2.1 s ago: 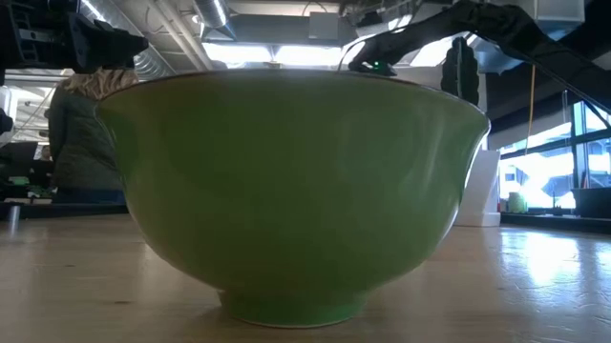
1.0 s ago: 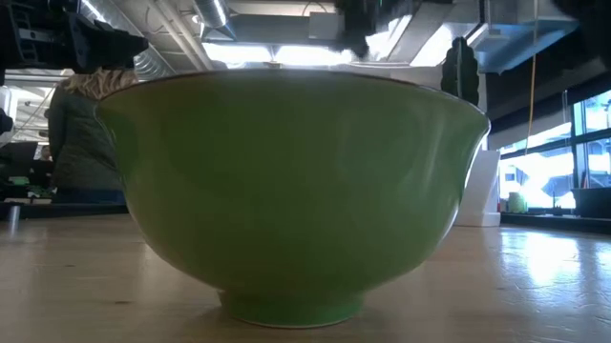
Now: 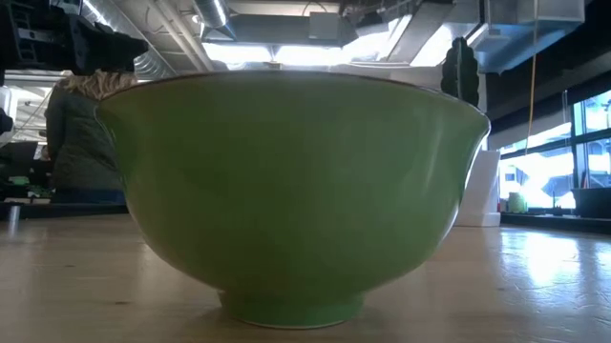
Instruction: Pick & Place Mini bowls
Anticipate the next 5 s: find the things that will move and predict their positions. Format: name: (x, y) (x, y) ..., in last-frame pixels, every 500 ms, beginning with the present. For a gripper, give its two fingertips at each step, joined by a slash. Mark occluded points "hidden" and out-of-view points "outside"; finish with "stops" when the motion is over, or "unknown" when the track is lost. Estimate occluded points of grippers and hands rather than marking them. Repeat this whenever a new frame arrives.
green ceramic bowl: (292, 191) (292, 191) (292, 191) (292, 191) (292, 191) (292, 191) (292, 191) (292, 191) (259, 180) (218, 167) (197, 126)
robot's left gripper: (145, 46)/(145, 46) (145, 46)/(145, 46) (145, 48)/(144, 48) (155, 66)/(155, 66) (161, 25)/(161, 25) outside (271, 99)/(251, 90) (324, 102)/(292, 64) (303, 189)/(266, 169) (301, 204)/(271, 195) (285, 160)/(283, 160)

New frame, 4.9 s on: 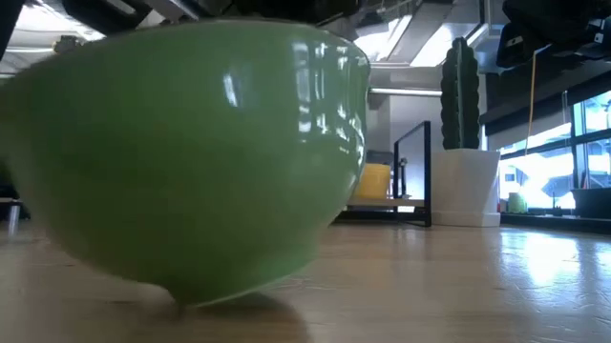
green ceramic bowl: (185, 156) (244, 3) (205, 47) (196, 83) (196, 91) (215, 76) (247, 51) (302, 83) (320, 122) (316, 139) (317, 145)
robot's left gripper: (284, 177)/(281, 176) outside (204, 51)/(204, 51) (190, 87)/(190, 87) (188, 94)/(188, 94) (190, 92)/(190, 92) (223, 44)/(223, 44) (308, 72)/(308, 72) (315, 122)/(315, 122) (301, 132)/(301, 132) (305, 138)/(305, 138)

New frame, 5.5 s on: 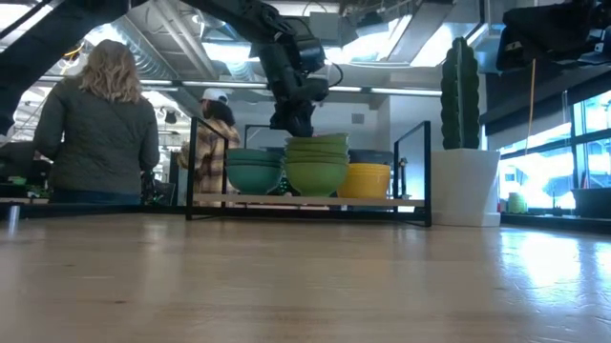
robot's left gripper: (307, 146)/(309, 146) (310, 142)/(313, 140) (310, 134)/(315, 134) (327, 127)/(331, 128) (327, 137)/(329, 139) (346, 125)/(347, 126) (344, 137)/(345, 137) (342, 131)/(343, 131) (338, 137)/(338, 137) (325, 129)/(326, 129) (313, 157)/(313, 157)

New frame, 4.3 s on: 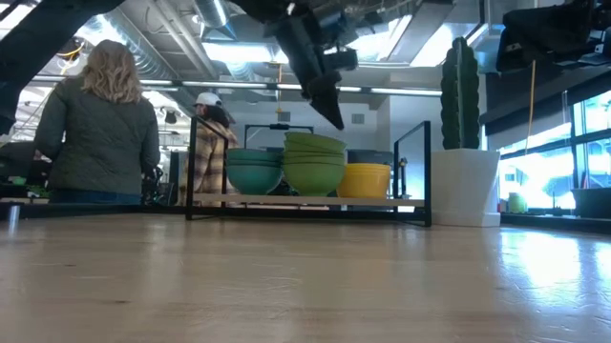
robot's left gripper: (338, 127)/(339, 127) (319, 145)/(319, 145) (319, 144)/(319, 144) (340, 116)/(340, 116) (342, 136)/(342, 136) (315, 70)/(315, 70) outside (152, 26)/(152, 26) (147, 44)/(147, 44) (143, 66)/(143, 66) (145, 69)/(144, 69)
robot's right gripper: (505, 6)/(502, 8) (505, 6)/(502, 8) (505, 6)/(502, 8) (505, 6)/(502, 8) (505, 6)/(502, 8) (505, 6)/(502, 8) (491, 17)/(491, 17) (491, 19)/(491, 19) (499, 32)/(499, 32) (490, 58)/(490, 58) (490, 59)/(487, 61)

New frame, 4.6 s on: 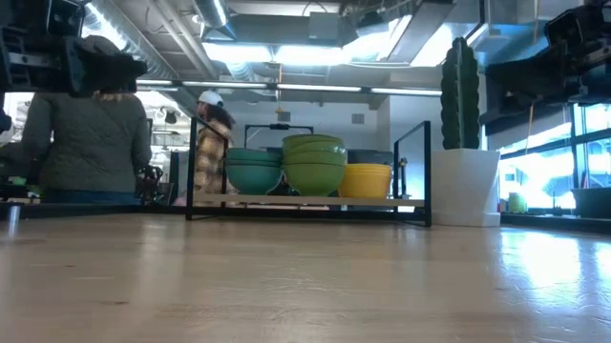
robot's right gripper: (488, 62)/(488, 62) (490, 66)/(487, 68) (490, 73)/(487, 75) stops

